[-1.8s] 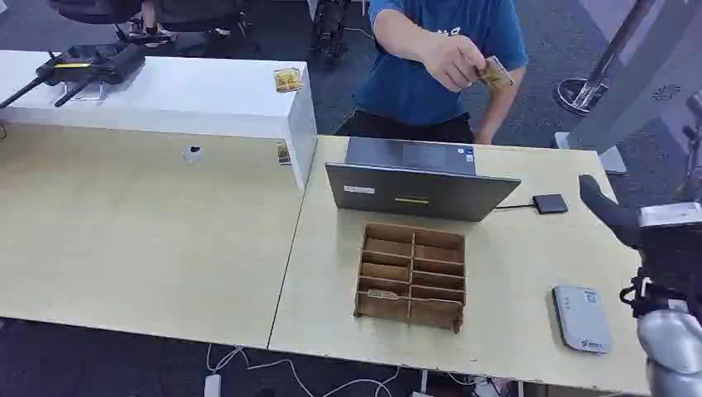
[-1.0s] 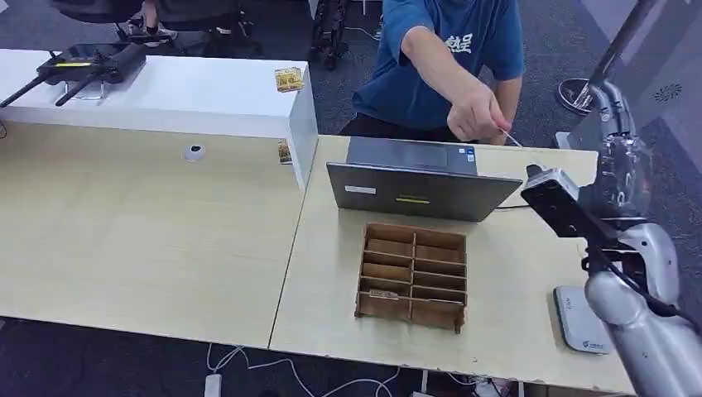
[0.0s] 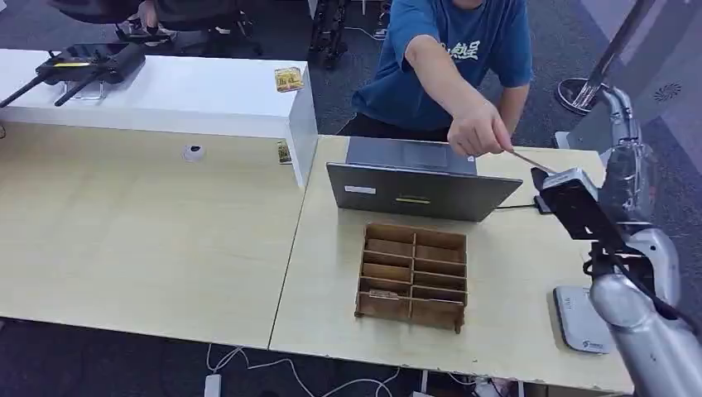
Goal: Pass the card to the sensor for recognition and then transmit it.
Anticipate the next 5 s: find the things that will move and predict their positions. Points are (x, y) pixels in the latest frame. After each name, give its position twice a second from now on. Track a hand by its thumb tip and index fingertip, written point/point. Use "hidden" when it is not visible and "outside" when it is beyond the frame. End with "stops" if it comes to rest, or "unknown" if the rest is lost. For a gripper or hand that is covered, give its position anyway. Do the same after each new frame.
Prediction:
yellow-brown card: (531, 162) (547, 158) (561, 156) (575, 159) (599, 169) (629, 185) (659, 200) (688, 259) (691, 297) (670, 299) (657, 297)
robot hand: (537, 171)/(605, 91) (550, 175)/(620, 98) (561, 175)/(620, 108) (576, 167)/(601, 131) (602, 169)/(607, 160) (636, 183)/(644, 178) (669, 198)/(681, 197) outside outside (671, 297)/(686, 295) (663, 297)/(676, 293)
human hand on the left: (511, 147)/(505, 150) (530, 150)/(522, 152) (543, 152)/(535, 154) (552, 152)/(543, 157) (559, 151)/(551, 159) outside outside outside outside outside outside

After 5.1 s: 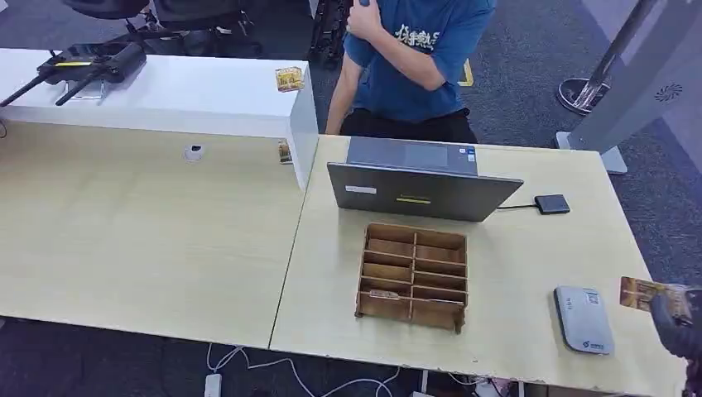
yellow-brown card: (655, 297) (642, 294) (628, 303) (614, 313) (604, 316) (599, 320) (602, 325) (605, 327) (606, 328) (603, 323) (597, 316)
robot hand: (660, 297)/(673, 293) (647, 294)/(660, 292) (633, 304)/(645, 301) (620, 314)/(629, 310) (609, 316)/(618, 312) (603, 319)/(613, 315) (607, 323)/(616, 319) (611, 324)/(619, 321) (612, 325)/(620, 321) (609, 320)/(617, 317) (603, 311)/(612, 310)
human hand on the right: (371, 0)/(355, 2) (370, 0)/(355, 4) (376, 0)/(358, 3) (382, 0)/(361, 1) (377, 0)/(354, 5) (372, 1)/(350, 10) stops

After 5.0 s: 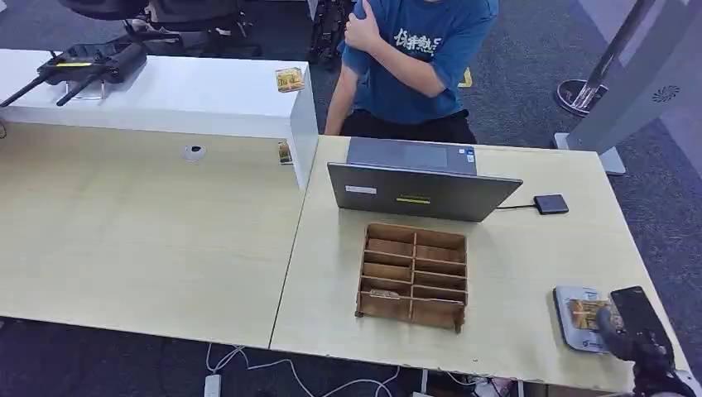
yellow-brown card: (597, 316) (611, 293) (625, 270) (635, 249) (630, 213) (599, 158) (552, 129) (535, 127) (464, 110) (377, 87) (305, 70)
robot hand: (603, 311)/(612, 310) (615, 291)/(625, 287) (626, 270)/(637, 263) (635, 251)/(646, 243) (630, 215)/(641, 205) (597, 158)/(610, 149) (549, 129)/(563, 119) (531, 129)/(547, 117) (529, 140)/(560, 108) (529, 151)/(579, 97) (532, 172)/(598, 101)
human hand on the left: outside outside outside (457, 90)/(457, 103) (482, 126)/(484, 143) (531, 134)/(524, 165) (530, 118)/(527, 160) (521, 121)/(522, 145) (453, 103)/(453, 121) (369, 77)/(368, 95) (301, 55)/(298, 72)

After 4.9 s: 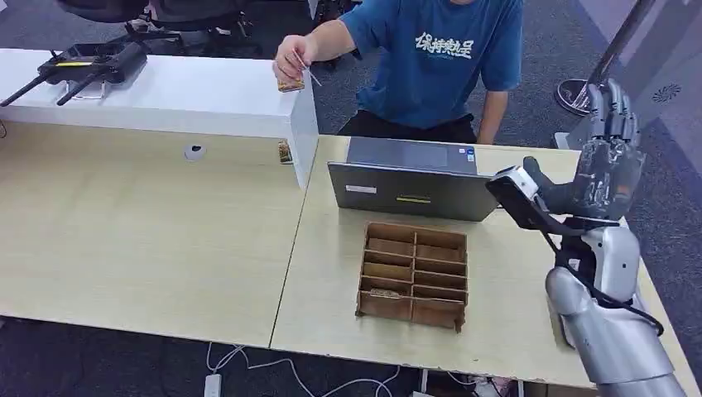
yellow-brown card: (308, 69) (290, 75) (275, 80) stops
robot hand: (529, 160)/(593, 88) (546, 218)/(615, 153) (560, 273)/(632, 215) (560, 319)/(629, 264) (532, 341)/(589, 285) (515, 344)/(568, 287) (502, 334)/(549, 274) (487, 329)/(529, 269) (471, 333)/(506, 270) (447, 338)/(474, 274) (431, 340)/(451, 276)
human hand on the left: (302, 57)/(301, 75) (296, 47)/(287, 61) (292, 39)/(275, 49) outside outside outside outside outside outside outside outside

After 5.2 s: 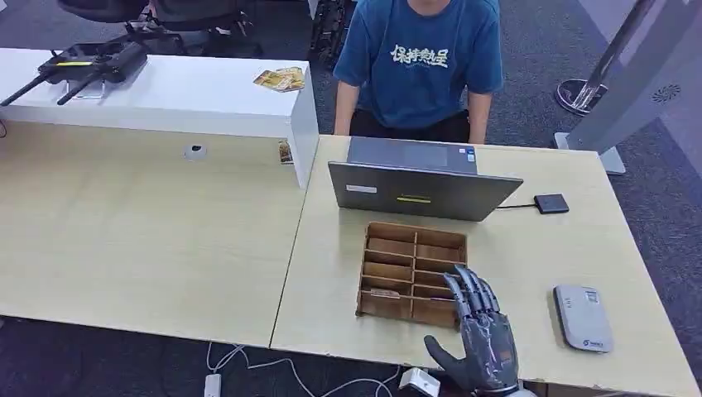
robot hand: (429, 339)/(446, 275) (428, 324)/(442, 262) (431, 317)/(440, 256) (441, 322)/(442, 264) (444, 324)/(444, 267) (444, 324)/(445, 265) (442, 322)/(445, 262) (443, 324)/(444, 261) (438, 327)/(437, 263) stops
human hand on the right: outside outside outside outside outside outside (419, 112)/(411, 124) (409, 85)/(395, 96) (405, 76)/(389, 86) (408, 70)/(391, 79) (409, 67)/(391, 77)

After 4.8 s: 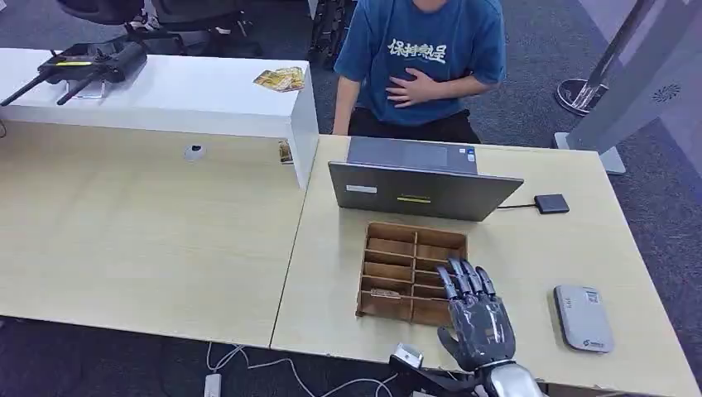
robot hand: (441, 330)/(440, 269) (444, 326)/(441, 264) (447, 322)/(442, 259) (446, 320)/(440, 256) (444, 318)/(438, 254) (443, 318)/(439, 253) (452, 327)/(443, 263) (455, 329)/(446, 269) (429, 330)/(440, 267) (413, 331)/(437, 267) (433, 330)/(442, 266)
human hand on the right: (407, 70)/(391, 79) (412, 62)/(392, 73) (417, 54)/(393, 67) (416, 55)/(394, 66) (413, 59)/(395, 66) (410, 61)/(396, 66) (405, 69)/(389, 79) (405, 70)/(388, 81) (402, 75)/(386, 85) stops

